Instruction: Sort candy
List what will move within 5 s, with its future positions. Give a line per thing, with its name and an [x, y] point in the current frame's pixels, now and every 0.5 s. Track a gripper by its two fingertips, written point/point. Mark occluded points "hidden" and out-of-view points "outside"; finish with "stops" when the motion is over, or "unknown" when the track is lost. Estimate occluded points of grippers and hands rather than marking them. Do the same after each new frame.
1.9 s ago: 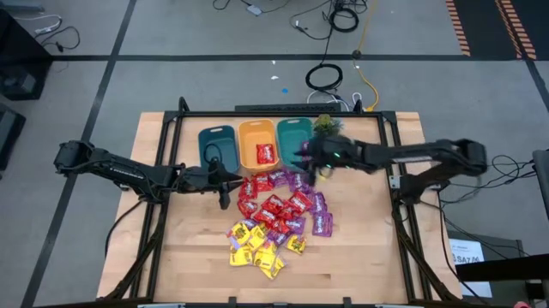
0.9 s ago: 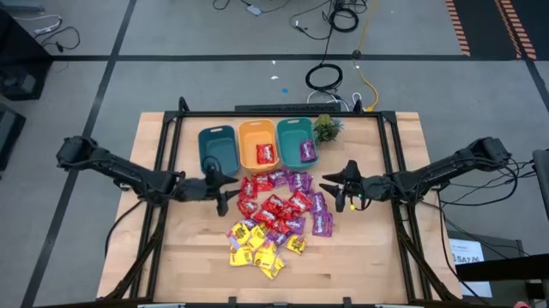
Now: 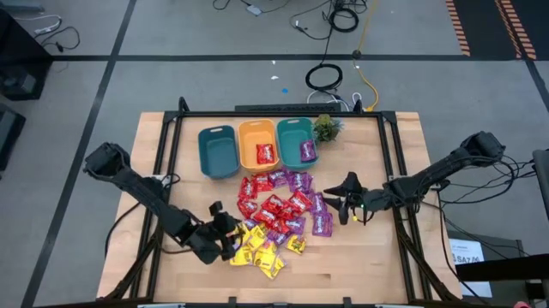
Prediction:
yellow candy packet: [238, 234] [240, 234] [239, 233] [237, 224] [229, 190] [220, 156] [215, 135] [217, 136] [225, 151] stops
robot's left gripper: [242, 221]/[245, 232] [237, 230]/[241, 240] [237, 232]/[238, 235] [236, 225]/[237, 226] [214, 163]/[215, 164] [217, 143]/[217, 143] [213, 138]/[214, 139] [214, 137]/[215, 138] [212, 135]/[218, 139] [223, 148]/[228, 152] [237, 179]/[240, 186]

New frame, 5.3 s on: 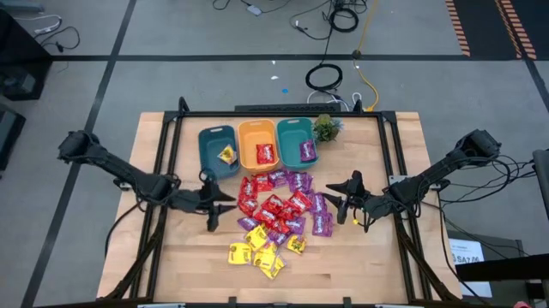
purple candy packet: [317, 203] [317, 203] [317, 203] [316, 203] [319, 202] [327, 192] [309, 172] [303, 160] [299, 151] [297, 144] [297, 144]
robot's left gripper: [236, 200]/[237, 208] [235, 214]/[234, 221] stops
robot's right gripper: [322, 193]/[326, 186] [325, 196]/[328, 190] [322, 197]/[326, 191] [317, 201]/[321, 195] [320, 200]/[320, 199] [336, 188]/[336, 188] [315, 166]/[315, 166] [306, 141]/[306, 141] [309, 131]/[311, 130] [305, 134]/[313, 129] [299, 144]/[306, 138]

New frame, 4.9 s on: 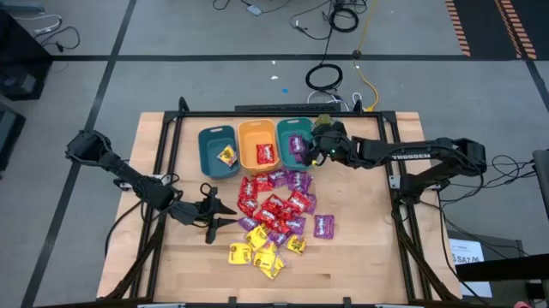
red candy packet: [298, 202] [298, 202] [298, 202] [298, 202] [297, 203] [295, 198] [296, 204] [293, 200] [283, 174] [274, 148] [265, 138]
robot's right gripper: [302, 139]/[309, 133] [293, 176]/[297, 167] [307, 197]/[312, 188] [300, 206]/[304, 198] [301, 204]/[302, 204] [303, 197]/[303, 197] [302, 205]/[303, 203] [299, 204]/[299, 204] [279, 189]/[279, 189] [275, 135]/[275, 135] [263, 137]/[265, 134]

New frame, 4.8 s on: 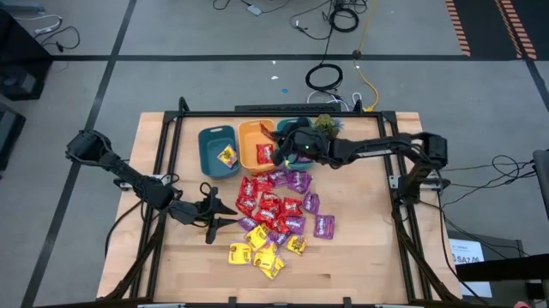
red candy packet: [268, 132] [261, 146] [256, 158] stops
yellow candy packet: [239, 253] [239, 253] [239, 253] [239, 253] [239, 253] [240, 253] [242, 251] [244, 250] [244, 253] [244, 259] [237, 215]
robot's left gripper: [238, 214]/[238, 222] [238, 214]/[238, 222] [238, 214]/[238, 222] [239, 214]/[239, 221] [239, 205]/[240, 219] [240, 209]/[240, 225] [244, 235]/[244, 253] [239, 243]/[242, 258] [240, 238]/[242, 250] [241, 256]/[241, 257] [235, 221]/[236, 223]
robot's right gripper: [270, 133]/[270, 133] [262, 138]/[267, 133] [276, 162]/[280, 155] [306, 186]/[309, 179] [310, 200]/[313, 192] [312, 203]/[315, 196] stops

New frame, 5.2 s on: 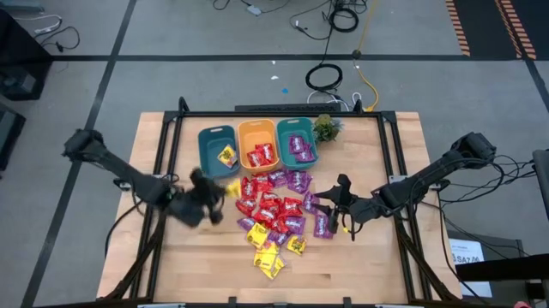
yellow candy packet: [232, 188] [225, 149] [220, 140] [219, 143] [217, 149] stops
purple candy packet: [323, 226] [323, 226] [323, 226] [323, 226] [323, 226] [323, 226] [323, 226] [323, 226] [320, 226] [312, 209] [302, 182]
robot's left gripper: [229, 188]/[230, 189] [221, 150]/[221, 151] [216, 138]/[217, 139] [218, 138]/[220, 140] [215, 135]/[220, 140] [232, 156]/[235, 161] [242, 189]/[241, 198] [235, 204]/[236, 212] [236, 211]/[237, 219] stops
robot's right gripper: [311, 203]/[314, 195] [311, 202]/[314, 194] [311, 202]/[314, 195] [311, 202]/[314, 195] [311, 203]/[314, 195] [311, 202]/[313, 195] [312, 205]/[315, 198] [322, 221]/[323, 215] [324, 227]/[327, 215] [324, 225]/[324, 223] [307, 198]/[307, 197]

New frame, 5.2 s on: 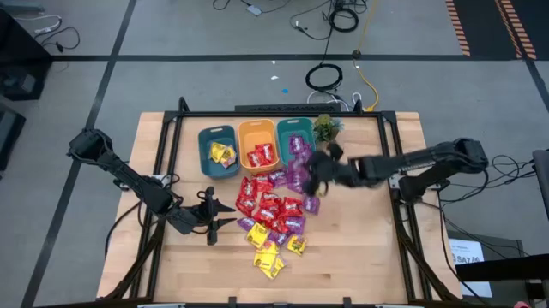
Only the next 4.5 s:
purple candy packet: [298, 169] [298, 137] [291, 143] [290, 145] [290, 145] [290, 145] [290, 145] [290, 145] hidden hidden
red candy packet: [265, 216] [265, 216] [265, 216] [265, 216] [265, 216] [265, 216] [268, 209] [268, 191] [261, 166] [256, 153]
robot's right gripper: [302, 164]/[303, 164] [302, 135]/[304, 134] [299, 136]/[306, 131] [289, 156]/[295, 148] [287, 208]/[287, 198] [278, 224]/[279, 214] [280, 220]/[280, 219] [283, 213]/[283, 213] [274, 183]/[274, 183] [255, 136]/[256, 134]

